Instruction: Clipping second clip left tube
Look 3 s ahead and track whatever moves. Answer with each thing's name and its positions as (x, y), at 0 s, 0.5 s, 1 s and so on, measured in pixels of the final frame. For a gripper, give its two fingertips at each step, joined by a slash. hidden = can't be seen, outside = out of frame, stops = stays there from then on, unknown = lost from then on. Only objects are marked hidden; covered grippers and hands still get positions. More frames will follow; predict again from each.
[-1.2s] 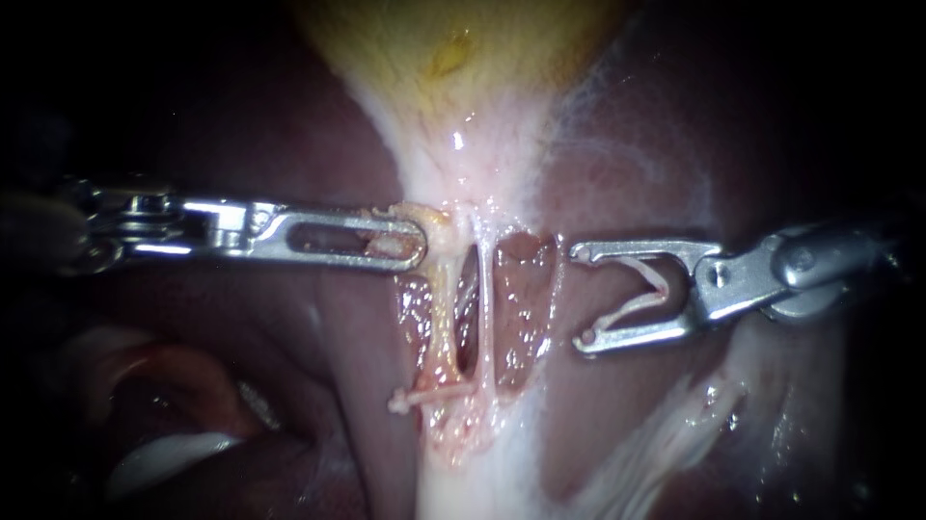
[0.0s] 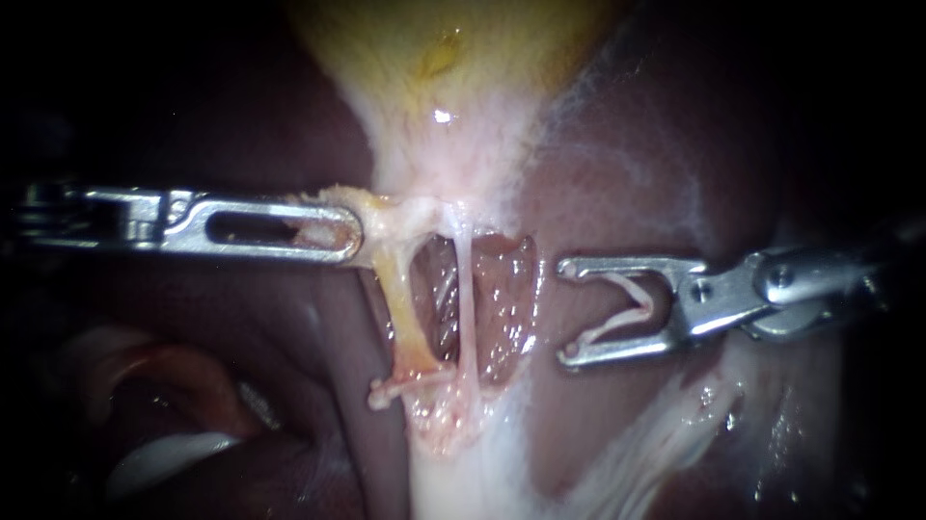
white surgical clip: (613, 311) (557, 326) (498, 338) (458, 358) (433, 374) (412, 378) (398, 377)
right gripper: (560, 267)/(561, 360) (505, 284)/(505, 373) (451, 298)/(444, 382) (423, 318)/(407, 402) (389, 337)/(385, 420) (362, 348)/(365, 419) (349, 368)/(349, 394)

